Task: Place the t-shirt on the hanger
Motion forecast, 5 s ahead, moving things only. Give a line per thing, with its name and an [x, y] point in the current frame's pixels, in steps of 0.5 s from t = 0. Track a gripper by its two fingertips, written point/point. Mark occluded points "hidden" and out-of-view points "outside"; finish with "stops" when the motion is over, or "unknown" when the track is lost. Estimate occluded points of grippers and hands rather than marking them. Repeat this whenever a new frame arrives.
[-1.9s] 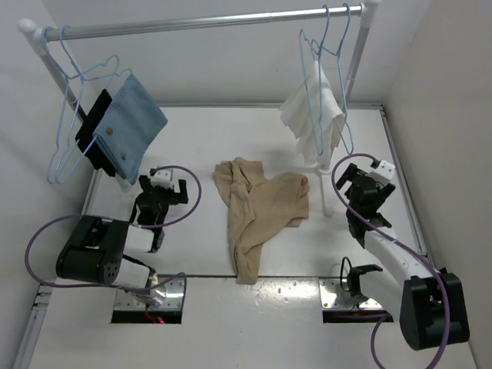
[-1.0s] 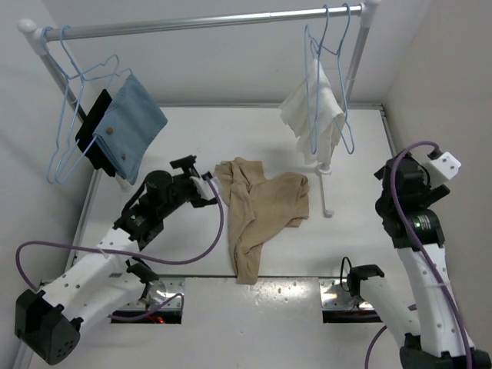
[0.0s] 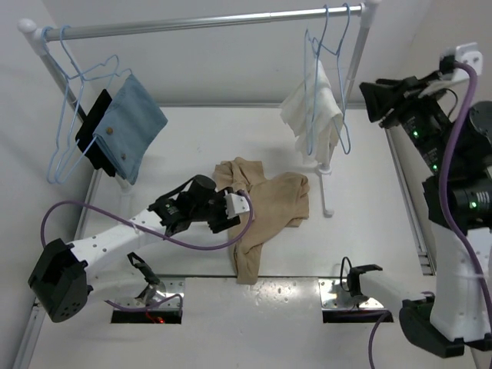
blue wire hanger: [314, 81] [315, 80] [316, 80] [315, 80] [311, 80] [306, 79] [302, 98] [298, 140] [298, 170] [300, 183] [289, 186]
hanger with white cloth: [317, 107] [317, 107] [317, 106] [316, 101] [318, 104] [318, 110] [317, 105] [317, 103] [318, 102] [320, 100] [316, 92]
robot's left gripper: [232, 206]/[236, 223] [230, 206]/[235, 224] [230, 206]/[234, 224] [229, 206]/[234, 225] [227, 207]/[232, 226] [225, 207]/[231, 226] [226, 208]/[232, 224] [242, 213]/[246, 236] [241, 226]/[241, 226] [213, 169]/[213, 169] [196, 189]/[211, 203]
robot's right gripper: [363, 82]/[376, 79] [331, 61]/[341, 58] [315, 66]/[328, 63] [314, 68]/[326, 68] [310, 71]/[313, 71] [301, 70]/[302, 70] [287, 83]/[288, 82] [286, 125]/[286, 125] [296, 162]/[296, 162] [296, 178]/[296, 178] [282, 184]/[283, 184]

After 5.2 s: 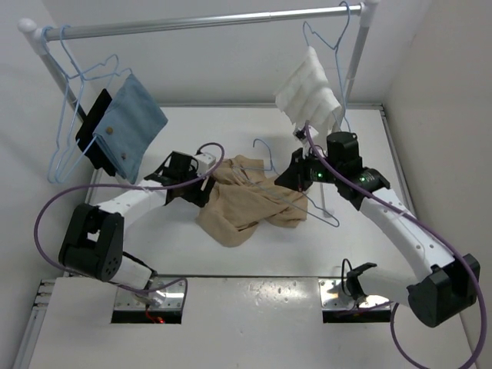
tan t-shirt: [250, 201] [250, 200] [250, 200] [250, 197] [249, 196] [249, 193] [249, 192] [245, 192] [235, 194] [236, 190] [238, 189]
blue wire hanger: [284, 187] [282, 188] [280, 189] [274, 188] [267, 185] [266, 183] [263, 183] [252, 186] [253, 207] [252, 213] [254, 215]
hanger with white cloth: [314, 88] [315, 91] [315, 91] [313, 94] [307, 91] [304, 87] [304, 90] [292, 94] [317, 106] [296, 104] [296, 105]
robot's left gripper: [191, 190]/[208, 200] [193, 194]/[208, 199] [206, 195]/[209, 196] [207, 180]/[207, 180] [209, 171]/[209, 171] [211, 166]/[211, 166] [232, 165]/[232, 165] [237, 150]/[237, 150] [235, 166]/[241, 178] [190, 180]/[195, 195] [199, 189]/[202, 212]
robot's right gripper: [275, 181]/[276, 181] [269, 180]/[269, 180] [268, 181]/[269, 180] [270, 186]/[270, 185] [258, 185]/[258, 184] [253, 183]/[253, 182] [251, 188]/[251, 187] [237, 187]/[237, 186] [236, 206]/[236, 206] [237, 214]/[238, 213] [245, 215]/[245, 214]

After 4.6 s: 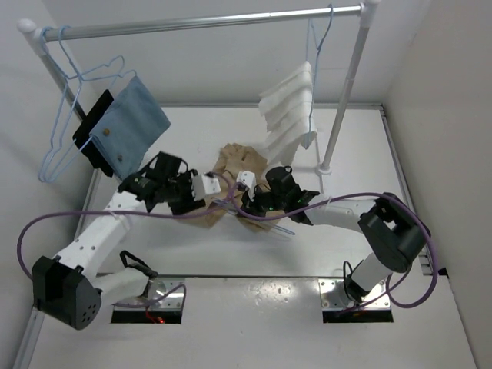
tan t-shirt: [237, 190] [239, 189] [240, 189] [241, 188] [243, 187] [244, 186] [245, 186] [245, 187] [245, 186] [247, 185] [248, 184]
hanger with white cloth: [294, 104] [296, 105] [299, 107] [308, 109] stops
robot's left gripper: [188, 191]/[192, 209] [200, 188]/[203, 210] [194, 191]/[198, 213] [198, 208]/[198, 221] [201, 208]/[201, 208] [208, 192]/[208, 192] [216, 191]/[216, 192] [216, 187]/[216, 203] [220, 192]/[217, 210] [218, 200]/[216, 218] [216, 190]/[214, 211]
robot's right gripper: [237, 214]/[238, 213] [246, 215]/[246, 214] [244, 215]/[244, 214] [244, 216]/[244, 215] [244, 215]/[244, 214] [248, 216]/[248, 215] [241, 209]/[241, 208] [241, 209]/[242, 209] [244, 213]/[245, 212] [239, 212]/[239, 211] [238, 210]/[238, 210]

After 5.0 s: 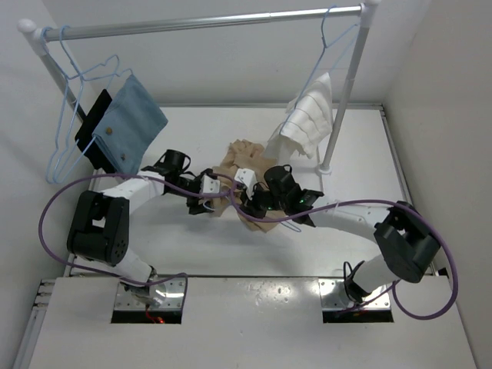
tan t-shirt: [248, 184] [247, 183] [247, 184] [247, 184] [247, 184] [245, 184] [242, 183] [239, 187] stops
blue wire hanger: [254, 209] [251, 208] [251, 210] [251, 210] [251, 209] [250, 201] [248, 211] [240, 224] [240, 224] [241, 219] [241, 217]
robot's left gripper: [216, 190]/[214, 211] [212, 192]/[212, 195] [210, 189]/[204, 207] [211, 176]/[204, 202] [218, 184]/[213, 202] [214, 196]/[214, 197] [206, 205]/[206, 205] [204, 212]/[204, 213] stops
robot's right gripper: [238, 210]/[238, 210] [235, 210]/[235, 209] [235, 212]/[235, 212] [235, 212]/[235, 212] [235, 212]/[235, 211] [234, 205]/[236, 200] [241, 212]/[249, 193] [239, 207]/[253, 194] [235, 202]/[250, 189] [225, 199]/[238, 187] [222, 188]/[234, 181]

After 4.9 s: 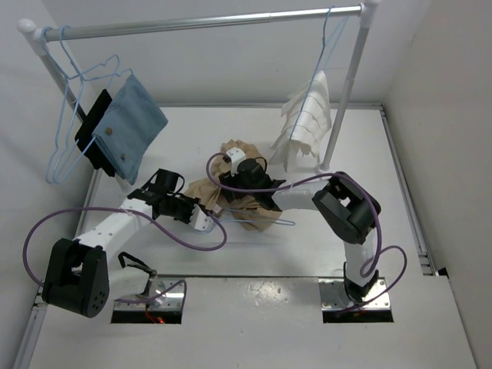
tan t-shirt: [238, 187] [238, 187] [239, 187] [239, 186] [241, 185] [245, 186] [244, 189] [242, 190] [231, 191] [221, 191] [221, 191]
blue wire hanger: [241, 217] [241, 215] [242, 212] [241, 207] [243, 208] [246, 209] [246, 204] [243, 202] [228, 194] [218, 184] [217, 181]
robot's left gripper: [202, 211]/[202, 211] [203, 211]/[203, 211] [203, 209]/[203, 210] [200, 206]/[200, 207] [201, 199]/[201, 200] [205, 193]/[205, 194] [193, 191]/[193, 192] [192, 194]/[192, 194] [175, 191]/[175, 192] [175, 191]/[175, 192] [178, 197]/[179, 198]
robot's right gripper: [222, 190]/[235, 182] [224, 184]/[243, 177] [228, 173]/[230, 172] [253, 185]/[254, 185] [275, 195]/[276, 195] [288, 198]/[289, 198] [288, 204]/[288, 204] [288, 208]/[289, 208] [308, 209]/[309, 209] [282, 207]/[293, 205] [227, 187]/[242, 182]

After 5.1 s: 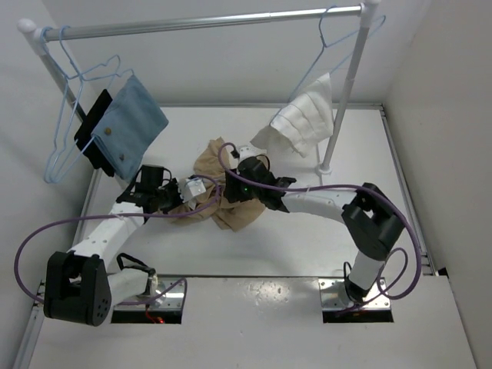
tan t-shirt: [221, 191] [221, 191] [221, 191] [221, 194] [221, 195] [222, 195] [223, 196] [225, 196] [235, 197] [238, 198] [238, 200]
blue wire hanger: [217, 180] [217, 180] [217, 180] [222, 197] [226, 206] [232, 206] [245, 205] [250, 204] [249, 207] [250, 211] [249, 211]
robot's left gripper: [178, 199]/[179, 200] [179, 201]/[179, 202] [178, 203]/[178, 204] [176, 207]/[177, 207] [176, 216]/[177, 217] [178, 214]/[178, 215] [190, 210]/[190, 211] [195, 208]/[195, 209] stops
robot's right gripper: [225, 193]/[237, 189] [219, 196]/[230, 193] [229, 194]/[230, 194] [260, 201]/[260, 201] [275, 198]/[276, 198] [278, 195]/[278, 195] [255, 190]/[255, 190] [241, 208]/[252, 198] [241, 201]/[252, 182] [240, 210]/[248, 194] [237, 210]/[237, 209]

